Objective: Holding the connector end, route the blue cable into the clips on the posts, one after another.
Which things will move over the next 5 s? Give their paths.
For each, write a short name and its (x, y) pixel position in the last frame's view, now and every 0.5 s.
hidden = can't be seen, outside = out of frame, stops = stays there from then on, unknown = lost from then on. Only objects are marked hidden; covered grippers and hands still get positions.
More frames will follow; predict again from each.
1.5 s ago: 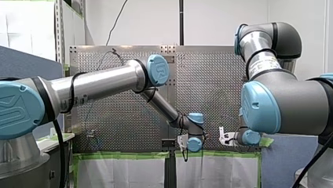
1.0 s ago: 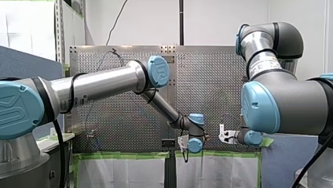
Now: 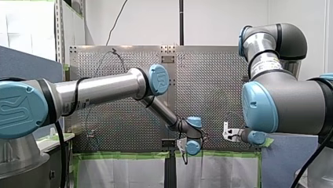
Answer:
robot's left gripper: (200, 137) (200, 136) (201, 138) (202, 139) (205, 139) (195, 136) (193, 135) (194, 135) (193, 139) (204, 144) (207, 140)
robot's right gripper: (231, 135) (232, 135) (233, 138) (234, 139) (234, 135) (233, 129) (233, 126) (232, 128) stops

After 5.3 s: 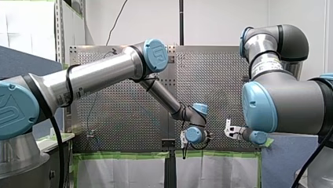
robot's left gripper: (208, 137) (205, 136) (204, 136) (204, 136) (203, 136) (206, 139) (211, 141) (213, 141) (200, 142) (197, 143) (200, 143)
robot's right gripper: (232, 132) (233, 136) (232, 135) (233, 135) (233, 135) (233, 140) (234, 136) (234, 138) (234, 139) (233, 138) (229, 138)

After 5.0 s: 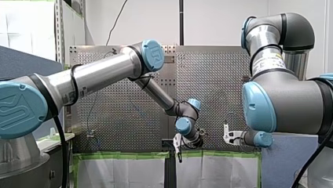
robot's left gripper: (200, 143) (203, 148) (205, 144) (202, 145) (203, 145) (202, 145) (202, 145) (206, 143) (206, 139) (205, 135) (206, 134)
robot's right gripper: (229, 138) (227, 137) (226, 137) (226, 137) (226, 137) (227, 137) (229, 135) (230, 133) (231, 132) (232, 133) (234, 132)

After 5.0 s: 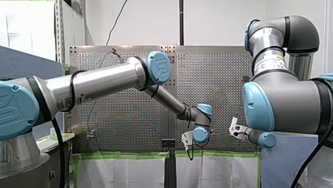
robot's left gripper: (206, 134) (205, 135) (201, 139) (203, 139) (199, 137) (200, 137) (199, 135) (195, 133) (193, 131) (192, 133) (194, 135)
robot's right gripper: (234, 132) (233, 133) (233, 136) (234, 135) (233, 133) (233, 131) (232, 128) (232, 126) stops

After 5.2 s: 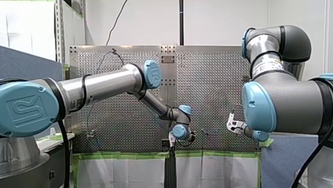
robot's left gripper: (193, 137) (197, 140) (201, 137) (203, 135) (203, 135) (203, 134) (203, 134) (203, 131) (196, 117) (188, 107) (183, 99)

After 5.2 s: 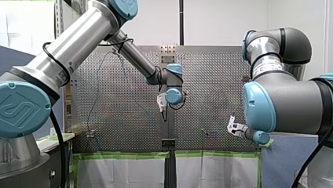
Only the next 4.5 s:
robot's left gripper: (183, 97) (178, 88) (171, 81) (165, 78) (158, 75) (153, 74) stops
robot's right gripper: (232, 128) (231, 127) (233, 128) (235, 119) (235, 112) (235, 106) stops

